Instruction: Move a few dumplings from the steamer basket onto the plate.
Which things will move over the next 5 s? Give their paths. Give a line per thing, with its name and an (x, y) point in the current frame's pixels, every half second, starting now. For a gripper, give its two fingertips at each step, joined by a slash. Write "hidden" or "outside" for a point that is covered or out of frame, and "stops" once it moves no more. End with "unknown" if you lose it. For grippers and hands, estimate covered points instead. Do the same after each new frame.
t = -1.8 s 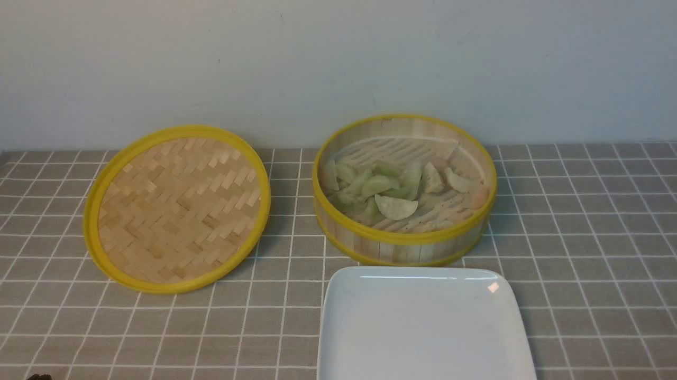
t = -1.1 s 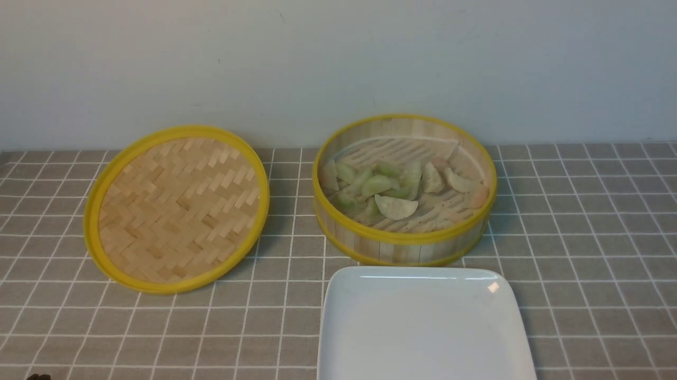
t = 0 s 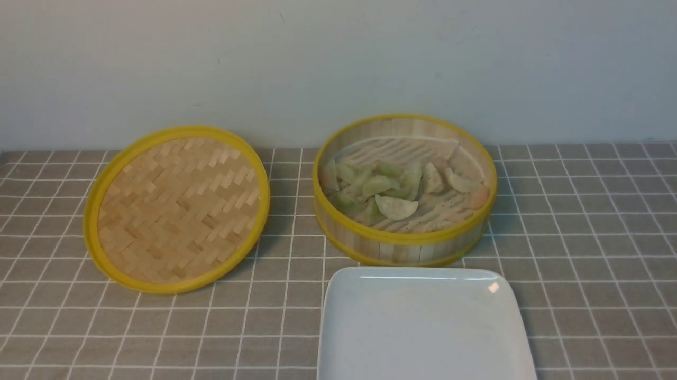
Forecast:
white dumpling: (459, 180) (459, 180) (459, 180) hidden hidden (462, 177) (463, 178) (463, 180) (463, 184) (455, 165) (457, 241)
robot's left gripper: outside (160, 242)/(160, 242) (175, 266)/(175, 266) (174, 281)/(174, 281) (175, 276)/(175, 276) (178, 253)/(178, 253) (225, 224)/(225, 224) (226, 240)/(226, 240) (224, 241)/(224, 241) (224, 241)/(224, 241) (303, 183)/(303, 183)
robot's right gripper: outside outside (536, 106)/(536, 106) (477, 162)/(491, 156) (443, 184)/(468, 167) (466, 164)/(467, 164) (458, 162)/(465, 158) (451, 174)/(473, 163) (454, 197)/(474, 189) (445, 166)/(462, 161) (424, 235)/(443, 229)

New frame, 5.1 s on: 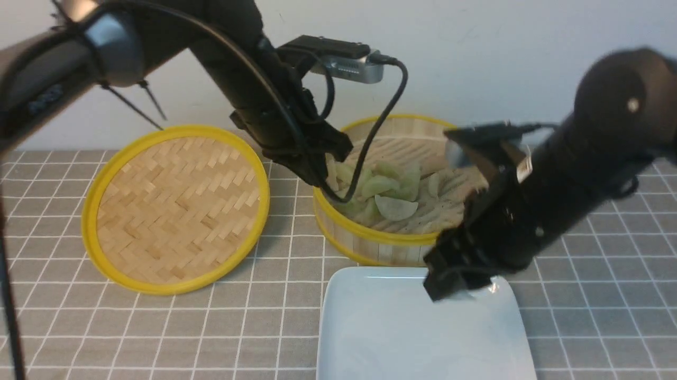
white dumpling: (462, 290) hidden hidden hidden hidden hidden hidden hidden (467, 369) stops
green dumpling: (378, 186) (378, 186) (378, 186) hidden hidden (359, 135) (367, 206) (377, 295) (383, 343) stops
robot's left gripper: (320, 181)/(320, 181) (359, 167)/(371, 173) (363, 176)/(385, 187) (372, 179)/(392, 191) (371, 180)/(381, 186) (369, 115)/(382, 120) (354, 292)/(368, 299) (382, 315)/(413, 334) (378, 247)/(380, 249) (228, 217)/(228, 217) (95, 288)/(95, 288)
robot's right gripper: (434, 282)/(452, 275) (459, 378)/(486, 368) (446, 378)/(493, 358) (444, 376)/(488, 359) (444, 375)/(487, 359) (446, 378)/(489, 361) (527, 317)/(548, 308) (658, 278)/(658, 278) outside outside outside

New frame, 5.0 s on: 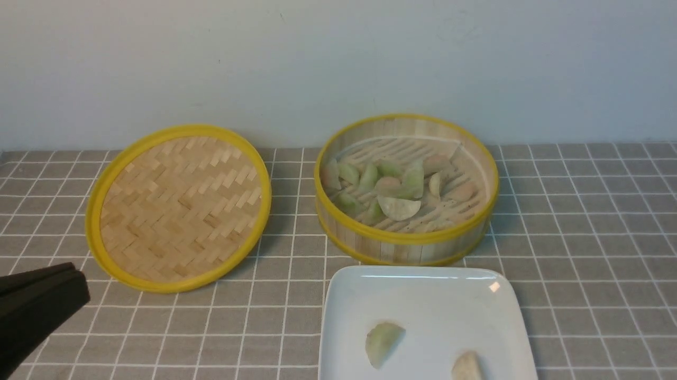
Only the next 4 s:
robot's left gripper: (95, 288)/(95, 288) (81, 296)/(81, 296) (48, 371)/(48, 371) outside stops

